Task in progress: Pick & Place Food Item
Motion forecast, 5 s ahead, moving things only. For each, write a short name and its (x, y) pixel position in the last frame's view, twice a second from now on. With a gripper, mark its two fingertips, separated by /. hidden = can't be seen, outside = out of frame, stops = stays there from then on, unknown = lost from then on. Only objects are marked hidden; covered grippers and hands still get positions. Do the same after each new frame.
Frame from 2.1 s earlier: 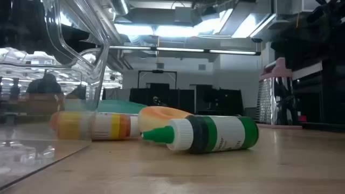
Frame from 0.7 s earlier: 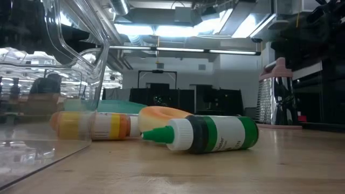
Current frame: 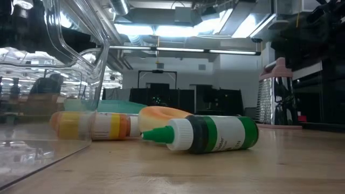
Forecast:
robot's left gripper: (96, 46)/(92, 39) (96, 48)/(96, 40) (96, 52)/(97, 45) (98, 42)/(98, 36) (97, 22)/(99, 16) (97, 36)/(99, 33) (115, 77)/(113, 79) (120, 98)/(109, 109) (119, 114)/(105, 125) (131, 97)/(116, 107) (125, 121)/(109, 130)
robot's right gripper: (280, 33)/(269, 43) (280, 20)/(270, 33) (277, 16)/(269, 28) (250, 33)/(250, 42) (191, 45)/(196, 49) (180, 43)/(185, 46) (178, 40)/(183, 43) (178, 39)/(182, 43) (178, 38)/(182, 42) stops

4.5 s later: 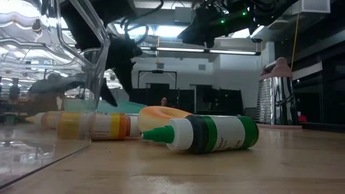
red snack packet: hidden hidden hidden hidden hidden hidden (162, 98) (146, 82) (131, 73) (122, 76) (115, 88)
robot's left gripper: (131, 97)/(116, 107) (125, 121)/(109, 130) (132, 123)/(119, 133) (129, 129)/(124, 134) (131, 131)/(131, 131) (150, 112)/(150, 112) (147, 93)/(147, 93) (135, 55)/(135, 55) (129, 51)/(129, 51) (123, 49)/(123, 49) (114, 71)/(114, 71)
robot's right gripper: (177, 37)/(181, 41) (177, 36)/(180, 41) (177, 35)/(179, 40) (176, 35)/(179, 40) (176, 35)/(179, 40) (176, 34)/(179, 39) (180, 26)/(182, 31) outside/(223, 5) outside/(230, 2) stops

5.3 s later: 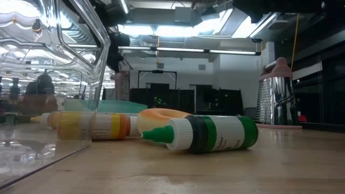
red snack packet: (122, 92) (121, 101) hidden hidden hidden hidden hidden hidden hidden hidden hidden
teal tray: (106, 110) (116, 111) (121, 111) stops
robot's left gripper: (118, 73)/(118, 73) (116, 95)/(116, 95) (120, 95)/(121, 95) (155, 30)/(156, 26) (164, 1)/outside (169, 27)/(169, 22) (121, 58)/(120, 58) (106, 66)/(115, 61) (111, 66)/(118, 63) (59, 89)/(54, 92) (47, 102)/(35, 107)
robot's right gripper: outside/(230, 3) outside/(230, 4) outside/(230, 4) outside/(228, 1) (207, 1)/(206, 8) (195, 6)/(193, 15) (197, 2)/(194, 11) (198, 0)/(194, 10) outside/(195, 5) outside/(196, 5) outside/(196, 9)

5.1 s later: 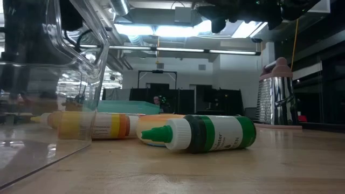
yellow food coloring bottle: (63, 120) (63, 120) (63, 120) (64, 120) (63, 117) (60, 114) (63, 96) (75, 57) (68, 35) (57, 42) hidden
robot's left gripper: (48, 105)/(36, 110) (52, 111)/(41, 116) (43, 122)/(31, 128) (48, 123)/(36, 128) (55, 123)/(45, 128) (60, 124)/(52, 128) (59, 125)/(53, 127) (53, 81)/(47, 82) (46, 44)/(36, 38) (47, 18)/(40, 10) outside
robot's right gripper: outside/(196, 9) outside/(196, 8) outside/(197, 10) outside/(197, 10) outside/(196, 10) outside/(196, 11) (204, 1)/(197, 12) (204, 0)/(197, 11) (204, 0)/(197, 10) outside/(195, 1) outside/(195, 2)

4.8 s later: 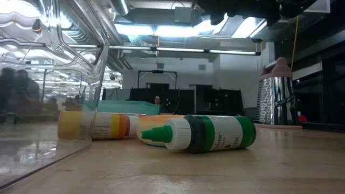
yellow food coloring bottle: hidden hidden hidden hidden hidden hidden (22, 20) hidden hidden (164, 0) (170, 0)
robot's left gripper: outside outside outside outside outside outside outside outside outside (161, 10)/(163, 6) (163, 10)/(165, 6)
robot's right gripper: outside/(195, 1) outside/(195, 3) outside/(195, 3) outside/(195, 9) outside/(195, 9) outside/(195, 9) outside/(195, 9) outside/(195, 6) outside outside outside

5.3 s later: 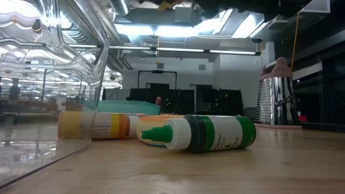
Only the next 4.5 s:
robot's left gripper: (172, 10)/(174, 5) (174, 11)/(176, 6) (174, 11)/(176, 6) (172, 5)/outside outside outside outside outside outside outside

